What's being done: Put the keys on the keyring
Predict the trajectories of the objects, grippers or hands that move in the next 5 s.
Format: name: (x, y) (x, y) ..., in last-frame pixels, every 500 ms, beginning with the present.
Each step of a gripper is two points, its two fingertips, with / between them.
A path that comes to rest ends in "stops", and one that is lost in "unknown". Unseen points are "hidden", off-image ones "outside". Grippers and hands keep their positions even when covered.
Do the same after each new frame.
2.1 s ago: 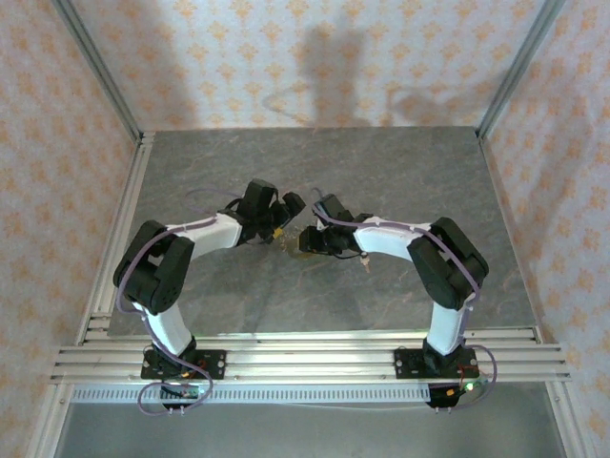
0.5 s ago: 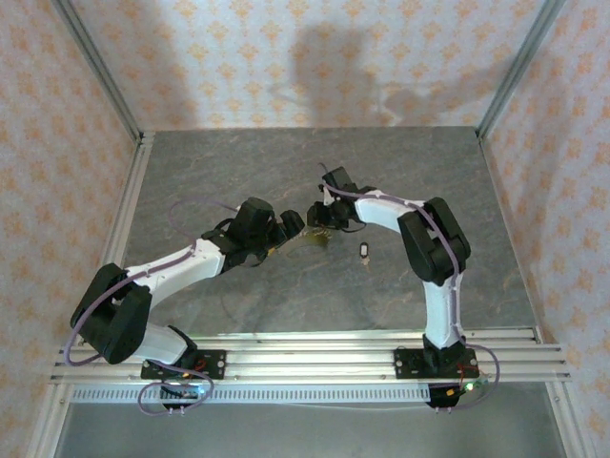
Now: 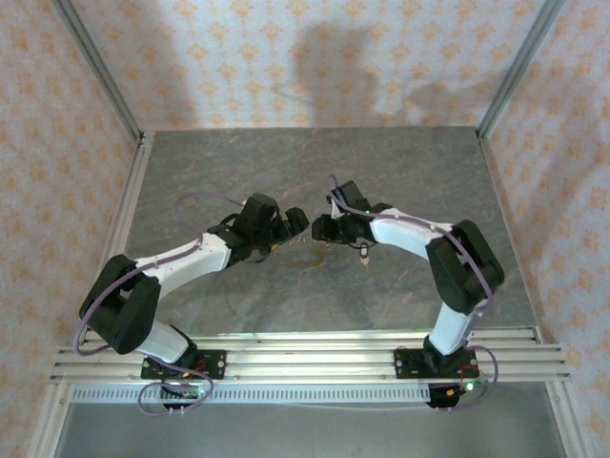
robot's left gripper: (278, 238)/(304, 221) (269, 226)/(294, 211) (270, 226)/(295, 212) (270, 227)/(296, 212) (270, 227)/(296, 212) (271, 228)/(297, 214) (279, 238)/(304, 224) (275, 254)/(301, 238) (283, 246)/(309, 231) (284, 220)/(309, 205) (273, 218)/(298, 202)
robot's right gripper: (315, 233)/(326, 235) (330, 243)/(342, 244) (324, 250)/(335, 250) (320, 248)/(332, 249) (313, 238)/(324, 239) (322, 237)/(334, 236) (332, 249)/(343, 248) (332, 243)/(344, 243) (335, 240)/(347, 240) (334, 241)/(345, 241) (328, 248)/(340, 248)

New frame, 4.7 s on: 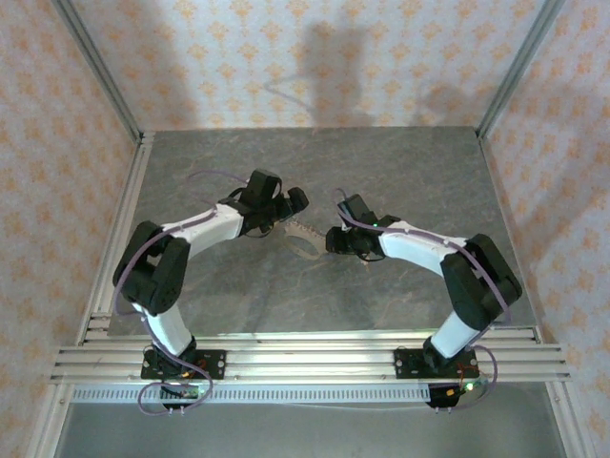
robot's right gripper: (331, 243)/(342, 243) (327, 247)/(339, 248) (318, 253)/(328, 253) (326, 250)/(333, 249) (325, 258)/(332, 257) (321, 255)/(327, 255) (322, 255)/(326, 255) (320, 252)/(325, 251) (320, 250)/(328, 250) (321, 256)/(330, 255) (319, 256)/(326, 256)

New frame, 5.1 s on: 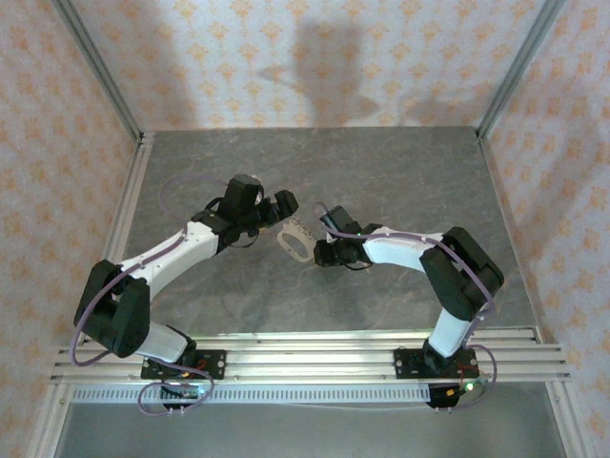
metal keyring plate with small rings: (297, 240) (297, 240) (297, 240) (297, 240) (298, 240) (298, 240) (298, 240) (299, 238) (303, 216) (300, 199) (303, 194)
robot's left gripper: (267, 219)/(293, 204) (267, 219)/(293, 204) (267, 219)/(293, 204) (267, 219)/(293, 204) (267, 219)/(293, 204) (267, 219)/(293, 204) (267, 219)/(293, 204) (267, 219)/(293, 204) (266, 199)/(291, 184) (281, 176)/(295, 170) (316, 178)/(325, 178)
robot's right gripper: (319, 257)/(326, 256) (317, 257)/(324, 256) (317, 253)/(323, 252) (320, 253)/(324, 253) (322, 257)/(327, 256) (322, 257)/(327, 256) (321, 255)/(325, 255) (322, 254)/(322, 254) (319, 206)/(319, 206) (326, 175)/(326, 175) (323, 186)/(323, 186)

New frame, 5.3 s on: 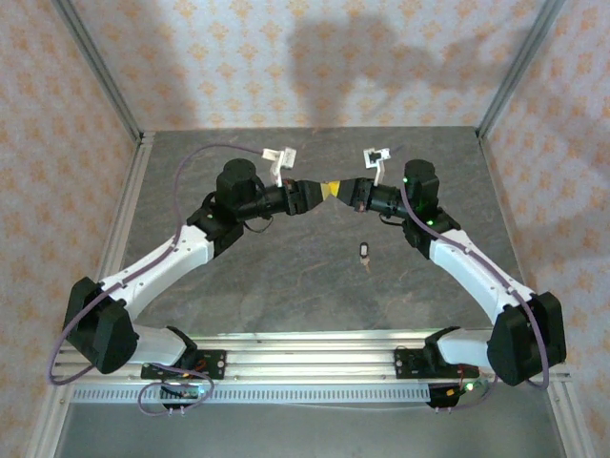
metal keyring plate with small rings: (313, 194) (314, 201) (320, 211) (323, 212) (324, 210) (323, 208) (322, 205) (319, 211) (317, 209) stops
robot's left gripper: (320, 187)/(329, 188) (289, 183)/(308, 189) (297, 196)/(320, 212) (315, 204)/(333, 222) (325, 212)/(325, 212) (328, 214)/(328, 214) (312, 195)/(334, 213) (291, 167)/(311, 171) (318, 169)/(328, 173) (325, 171)/(331, 174) (332, 173)/(337, 175)
robot's right gripper: (330, 186)/(330, 186) (337, 183)/(337, 183) (338, 194)/(338, 194) (337, 200)/(337, 200) (338, 199)/(338, 199) (338, 197)/(338, 197) (341, 182)/(341, 182) (337, 185)/(337, 185) (337, 184)/(337, 184) (338, 179)/(338, 179) (338, 178)/(338, 178)

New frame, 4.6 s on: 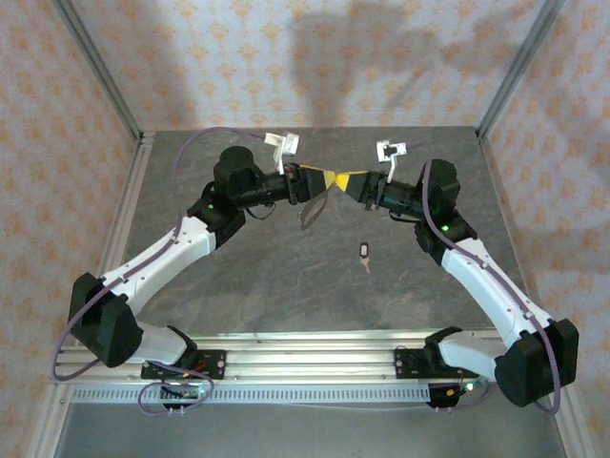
metal keyring plate with small rings: (315, 204) (317, 208) (318, 212) (316, 217) (325, 231) (324, 231) (323, 232) (323, 229) (328, 239) (327, 239) (323, 242)
robot's left gripper: (327, 172)/(334, 175) (333, 173)/(337, 175) (334, 180)/(338, 183) (331, 185)/(334, 188) (330, 192)/(332, 195) (332, 198)/(332, 199) (331, 196)/(331, 196) (328, 191)/(328, 191) (333, 202)/(333, 202) (301, 199)/(322, 205) (274, 200)/(303, 197)
robot's right gripper: (338, 178)/(338, 178) (338, 178)/(338, 178) (337, 182)/(337, 182) (331, 187)/(331, 187) (330, 192)/(330, 192) (331, 194)/(331, 194) (332, 192)/(332, 192) (331, 183)/(335, 184) (354, 168)/(362, 172) (339, 221)/(350, 226) (335, 230)/(347, 234)

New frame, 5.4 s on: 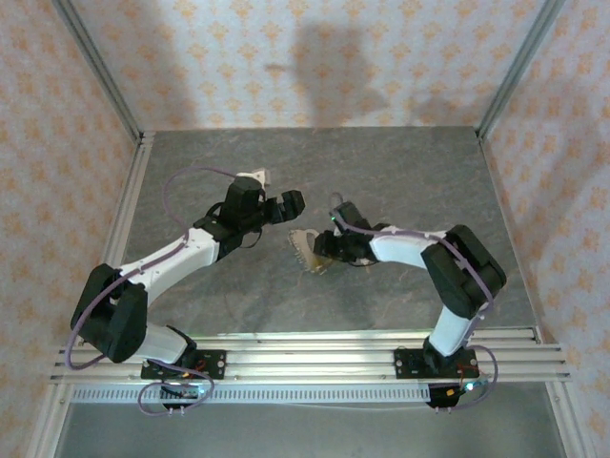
metal keyring plate with small rings: (311, 251) (295, 261) (295, 261) (306, 256) stops
robot's left gripper: (272, 205)/(300, 198) (270, 217)/(297, 209) (287, 231)/(313, 222) (327, 221)/(352, 214) (273, 201)/(300, 191) (258, 228)/(286, 216) (250, 209)/(276, 194) stops
robot's right gripper: (317, 248)/(328, 251) (322, 232)/(343, 238) (329, 243)/(352, 249) (327, 252)/(347, 257) (331, 232)/(352, 237) (312, 251)/(326, 251) (297, 265)/(306, 260) (293, 275)/(303, 266) (288, 274)/(297, 265) (285, 275)/(292, 266) (281, 278)/(289, 268)

